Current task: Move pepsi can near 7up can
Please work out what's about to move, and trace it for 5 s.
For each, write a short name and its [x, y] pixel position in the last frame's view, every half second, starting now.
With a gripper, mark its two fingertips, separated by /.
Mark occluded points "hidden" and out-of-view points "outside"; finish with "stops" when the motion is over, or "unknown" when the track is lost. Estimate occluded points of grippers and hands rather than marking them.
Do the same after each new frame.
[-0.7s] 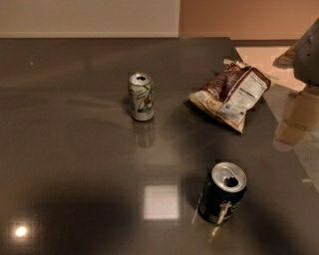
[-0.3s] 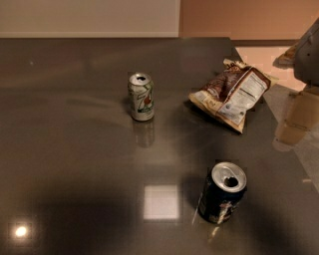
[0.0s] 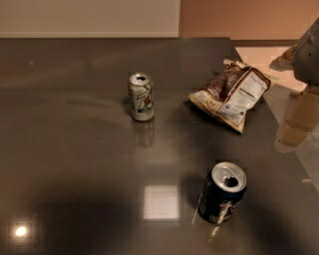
dark blue pepsi can: [222, 192] [222, 192] [222, 192] [222, 192] [222, 192] [222, 192] [222, 192] [222, 193] [222, 194] [209, 176] [187, 152]
robot gripper: [271, 66]/[282, 150] [256, 83]/[284, 168] [241, 102]/[287, 192] [233, 120]/[286, 215] [226, 131]/[284, 230] [220, 134]/[275, 234] [212, 142]/[262, 239] [205, 154]/[244, 237] [202, 172]/[220, 220] [192, 154]/[203, 193] [173, 129]/[178, 164]

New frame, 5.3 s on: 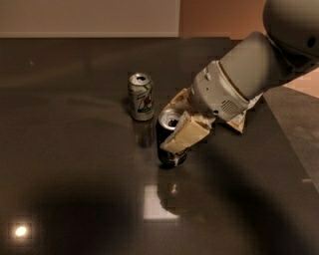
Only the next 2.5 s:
dark blue pepsi can: [172, 137] [163, 127] [162, 119] [162, 115] [162, 112] [162, 110]
robot gripper: [159, 117]/[161, 147] [152, 105]/[150, 133] [152, 99]/[148, 124] [152, 97]/[148, 120] [153, 94]/[148, 116] [154, 93]/[149, 114]

